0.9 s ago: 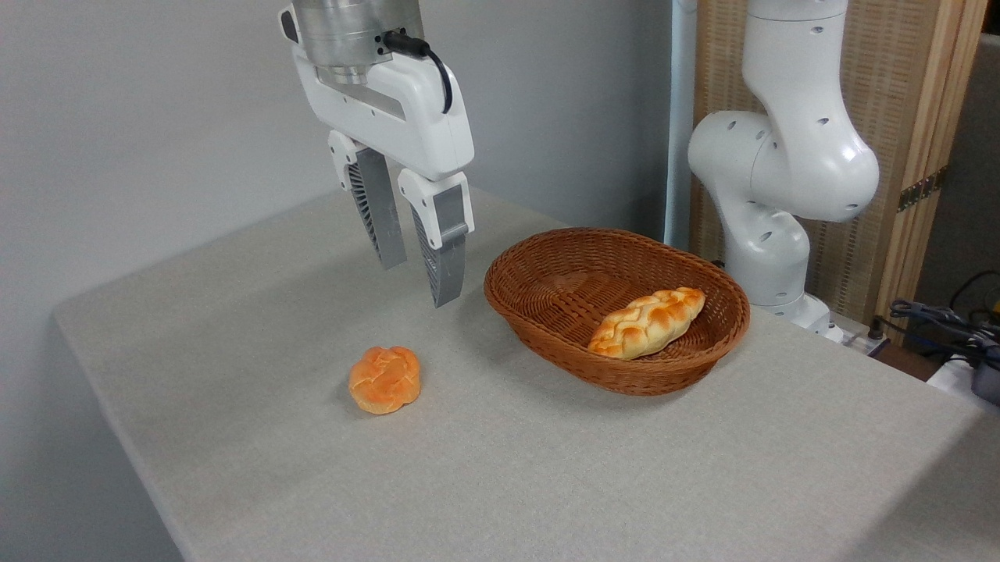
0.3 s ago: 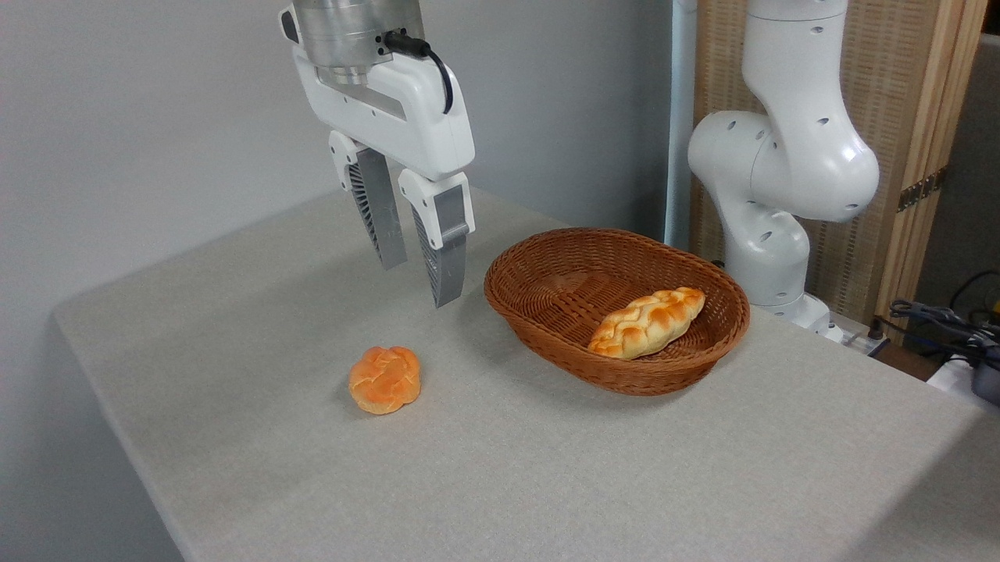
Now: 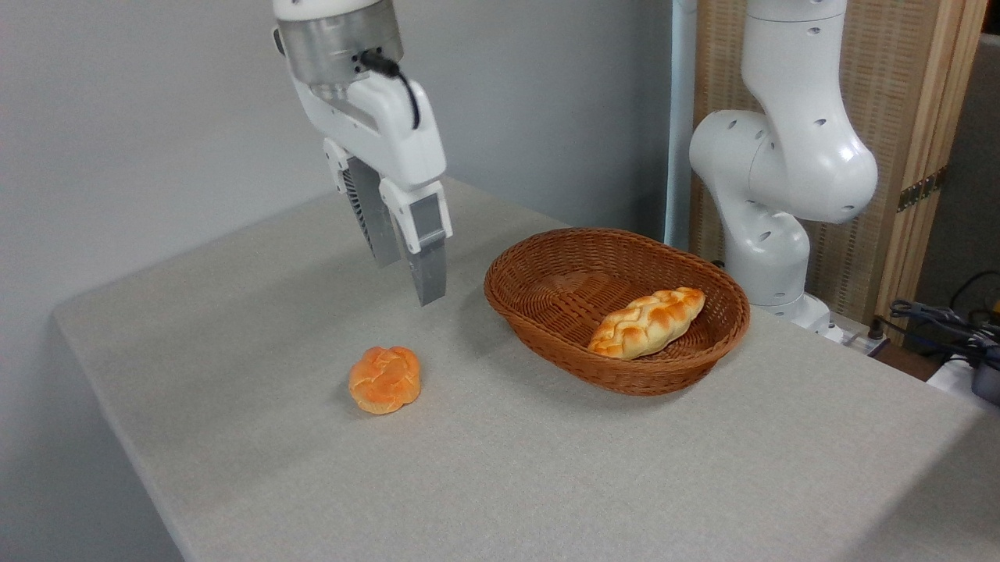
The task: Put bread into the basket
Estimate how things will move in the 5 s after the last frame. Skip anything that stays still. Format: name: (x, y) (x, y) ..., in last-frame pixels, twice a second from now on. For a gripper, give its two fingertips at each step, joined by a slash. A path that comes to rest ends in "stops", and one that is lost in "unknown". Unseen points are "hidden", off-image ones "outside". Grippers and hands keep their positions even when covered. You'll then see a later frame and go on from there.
round orange bread roll: (384, 379) (384, 379) (384, 379) (384, 379) (383, 376) (385, 378) (386, 377) (415, 342) (509, 263) (566, 247) (576, 279)
white gripper with gray fingers: (431, 300)/(386, 262) (392, 347)/(364, 308) (397, 376)/(373, 336) (400, 384)/(377, 347) (397, 390)/(377, 354) (401, 394)/(382, 358) (401, 388)/(389, 366) (431, 347)/(420, 334) (527, 265)/(514, 255) (583, 252)/(570, 241) (584, 282)/(571, 266)

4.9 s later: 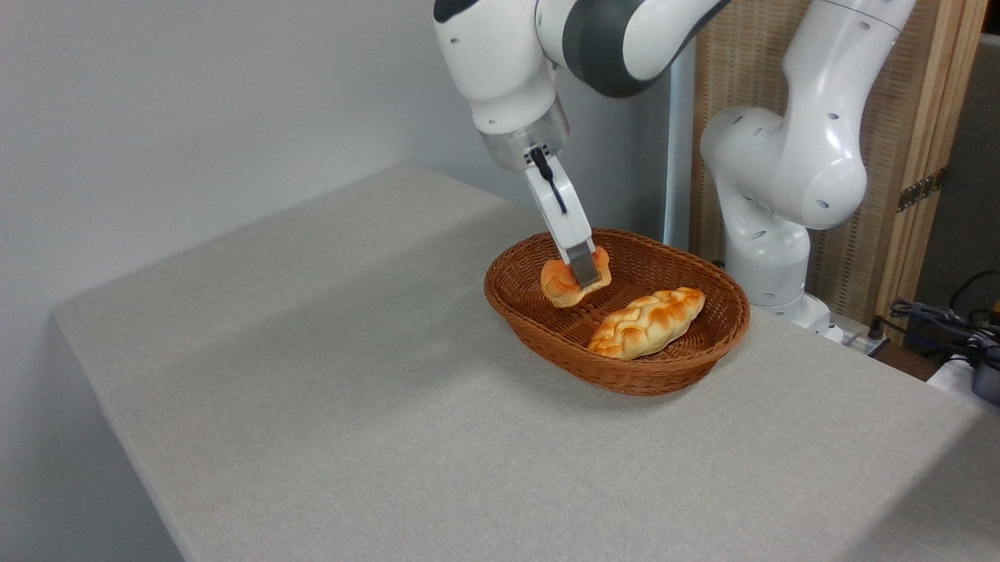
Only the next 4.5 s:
round orange bread roll: (575, 276) (579, 292) (583, 304) stops
white gripper with gray fingers: (589, 284)/(578, 272) (563, 274)/(544, 246) (527, 264)/(499, 224) (461, 258)/(421, 220) (443, 262)/(394, 227) (435, 269)/(380, 236) (439, 281)/(384, 247) (444, 293)/(388, 258) (441, 297)/(386, 262) (433, 296)/(380, 261)

